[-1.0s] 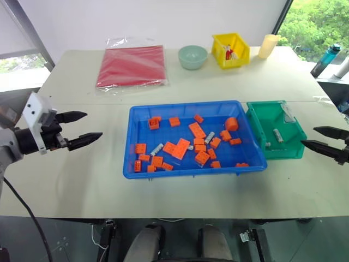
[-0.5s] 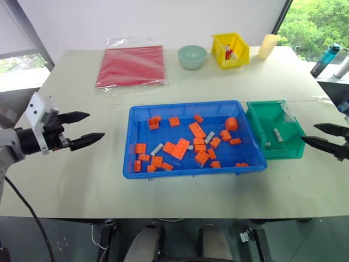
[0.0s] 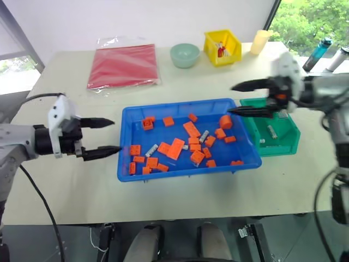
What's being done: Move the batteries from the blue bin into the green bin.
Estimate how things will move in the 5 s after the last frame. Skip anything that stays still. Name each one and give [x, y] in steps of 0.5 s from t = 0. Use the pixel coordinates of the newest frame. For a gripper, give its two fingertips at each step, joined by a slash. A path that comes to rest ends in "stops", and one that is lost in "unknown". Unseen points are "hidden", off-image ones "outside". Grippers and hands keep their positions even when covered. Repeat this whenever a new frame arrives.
grey battery: [152, 150] [151, 150] [148, 151] [145, 152] [179, 126] [233, 87] hidden hidden hidden hidden hidden
long orange brick: [176, 148] [174, 149] [172, 150] [174, 153] [180, 156] [183, 156] [181, 156] [180, 156] [178, 157] stops
left gripper: [115, 123]/[123, 148] [119, 140]/[126, 168] [117, 141]/[126, 169] [118, 136]/[128, 163] [124, 130]/[133, 155] [134, 123]/[143, 146] [140, 120]/[148, 144] [141, 123]/[150, 148] [139, 122]/[148, 146] [139, 121]/[148, 145] [139, 118]/[149, 143]
right gripper: [230, 89]/[226, 111] [161, 115]/[166, 135] [145, 133]/[150, 152] [142, 142]/[145, 156] [180, 124]/[178, 130] [249, 95]/[240, 103] [249, 112]/[236, 125] [194, 123]/[190, 139] [180, 125]/[176, 141] [177, 123]/[172, 140] [176, 131]/[174, 148]

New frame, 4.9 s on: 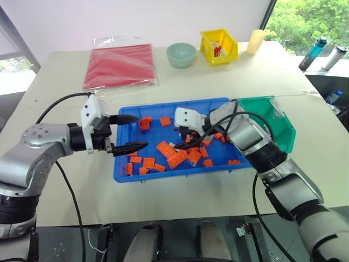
grey battery: [174, 147] [178, 142] [184, 125] [258, 116] [271, 134] hidden hidden hidden hidden hidden [273, 140]
grey battery: hidden hidden [202, 136] [204, 136] [204, 136] [204, 136] [204, 136] [203, 136] [230, 139] [256, 142] [276, 145]
left gripper: [139, 118]/[149, 143] [139, 118]/[149, 142] [143, 124]/[152, 150] [157, 127]/[163, 153] [162, 126]/[167, 153] [157, 129]/[164, 155] [154, 128]/[162, 155] [155, 125]/[162, 151] [150, 125]/[157, 150] [146, 125]/[152, 150] [129, 119]/[135, 143]
right gripper: [176, 129]/[173, 147] [179, 139]/[176, 151] [186, 122]/[184, 129] [261, 114]/[256, 119] [240, 99]/[231, 113] [216, 112]/[207, 129] [205, 125]/[197, 143] [208, 129]/[197, 144] [240, 128]/[227, 144] [273, 128]/[257, 144] [314, 131]/[299, 152]

